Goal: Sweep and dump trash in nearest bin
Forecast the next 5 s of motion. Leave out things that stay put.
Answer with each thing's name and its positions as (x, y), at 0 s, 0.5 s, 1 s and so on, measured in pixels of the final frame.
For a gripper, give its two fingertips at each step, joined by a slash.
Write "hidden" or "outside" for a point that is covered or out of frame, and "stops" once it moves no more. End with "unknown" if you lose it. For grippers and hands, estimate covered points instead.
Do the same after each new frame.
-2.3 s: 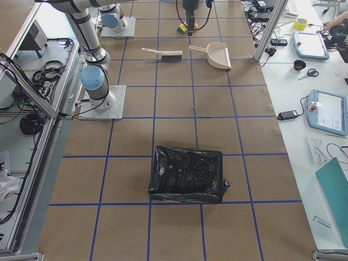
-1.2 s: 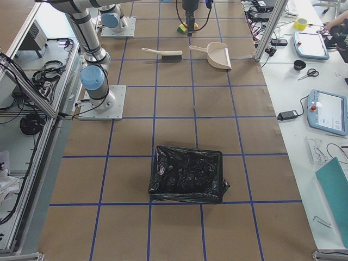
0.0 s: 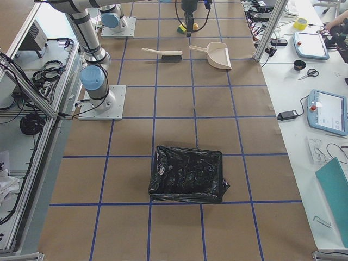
robot's left gripper: outside outside outside outside outside outside outside/(198, 6) (205, 15)/(206, 22) (211, 29)/(213, 36) (207, 41)/(209, 49) (199, 44)/(199, 52)
robot's right gripper: (187, 25)/(188, 37) (186, 25)/(188, 37) (186, 26)/(187, 37) (186, 26)/(187, 37) (178, 30)/(180, 41) (161, 40)/(163, 49) (154, 46)/(154, 54) (151, 49)/(151, 56) (150, 51)/(150, 56) stops

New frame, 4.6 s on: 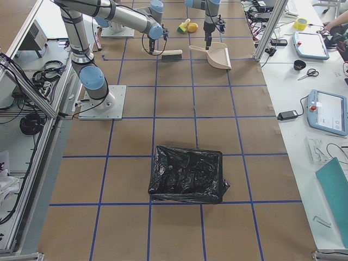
beige hand brush: (166, 54) (165, 55) (165, 56) (164, 56) (164, 56) (165, 55) (166, 54) (168, 50) (170, 44) (172, 38) (172, 37)
beige dustpan: (216, 55) (216, 55) (216, 55) (216, 55) (216, 54) (216, 43) (216, 32) (213, 21) (203, 13) (193, 5) (189, 7)
robot's left gripper: (207, 41)/(208, 50) (199, 44)/(199, 53) (197, 46)/(197, 53) (197, 49)/(197, 53) (196, 49)/(196, 52) (198, 41)/(197, 44) (201, 21)/(199, 23) (200, 7)/(197, 8) outside outside outside
robot's right gripper: (150, 52)/(150, 55) (150, 51)/(149, 54) (149, 50)/(148, 52) (149, 50)/(147, 52) (150, 49)/(148, 51) (150, 49)/(148, 51) (151, 48)/(148, 50) (153, 43)/(151, 45) (155, 37)/(153, 39) (159, 30)/(157, 32) (160, 28)/(158, 30)

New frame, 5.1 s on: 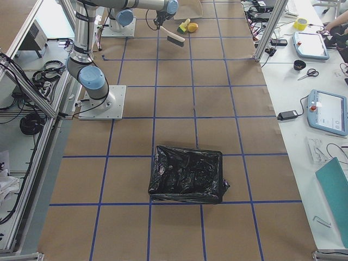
beige hand brush: (172, 36) (173, 34) (174, 31) (175, 28) (177, 25) (179, 22) (182, 21) (187, 27) (192, 28) (190, 24) (185, 21)
yellow-green sponge: (182, 29) (182, 28) (182, 27) (182, 27) (181, 24) (181, 21) (180, 19) stops
pale yellow food piece: (186, 23) (186, 23) (186, 23) (186, 23) (186, 20) (185, 17) (185, 15) (188, 17) (188, 18) (186, 16) (185, 15)
orange bread roll: (192, 27) (192, 27) (192, 27) (192, 27) (193, 27) (194, 27) (195, 26) (195, 26) (195, 24) (193, 19) (190, 16)
robot's right gripper: (160, 28)/(158, 30) (160, 24)/(158, 26) (161, 21)/(159, 23) (161, 22)/(160, 24) (162, 21)/(162, 23) (162, 23)/(163, 26) (164, 17)/(164, 19) (171, 19)/(169, 21) (179, 23)/(178, 25) (175, 26)/(175, 28) (172, 23)/(173, 26)

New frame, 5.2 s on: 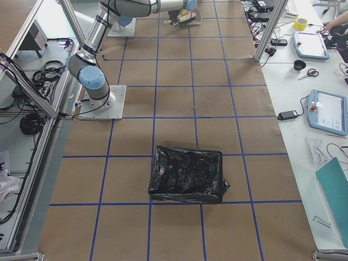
beige hand brush: (183, 20) (181, 26) (183, 27) (185, 27) (185, 25) (182, 19) (181, 21) (180, 25) (178, 28) (174, 41) (171, 52)
beige dustpan: (188, 13) (188, 13) (188, 13) (188, 13) (188, 13) (189, 13) (189, 12) (189, 12) (189, 12) (190, 6) (191, 0)
robot's left gripper: outside outside outside outside outside outside/(184, 0) outside/(184, 0) outside outside outside outside
robot's right gripper: (170, 23)/(171, 26) (166, 25)/(166, 27) (166, 28)/(166, 31) (170, 27)/(169, 29) (170, 21)/(169, 23) (168, 20)/(169, 22) (168, 21)/(169, 24) (167, 21)/(167, 23) (160, 30)/(160, 32) (156, 45)/(156, 47) (154, 51)/(154, 53)

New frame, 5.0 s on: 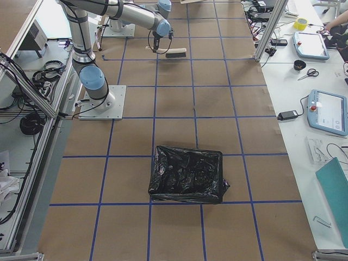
robot's right gripper: (154, 50)/(154, 53) (151, 52)/(151, 55) (153, 52)/(152, 55) (160, 42)/(159, 49) (168, 24)/(167, 32) (177, 21)/(177, 30) (172, 26)/(173, 35) (180, 24)/(180, 34) (193, 24)/(193, 33) (192, 23)/(192, 33) (188, 25)/(188, 35)

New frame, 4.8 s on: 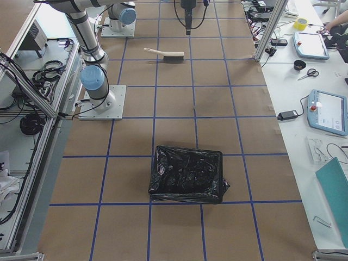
beige dustpan: hidden hidden hidden hidden (230, 11) (226, 29) (224, 39) (222, 46) (220, 52) (219, 54) (219, 55)
robot's left gripper: outside outside outside outside (209, 2)/(208, 5) (206, 20)/(205, 23) (204, 33)/(203, 36) (202, 40)/(202, 43) (201, 44)/(202, 47) (200, 47)/(201, 50) (200, 47)/(200, 50)

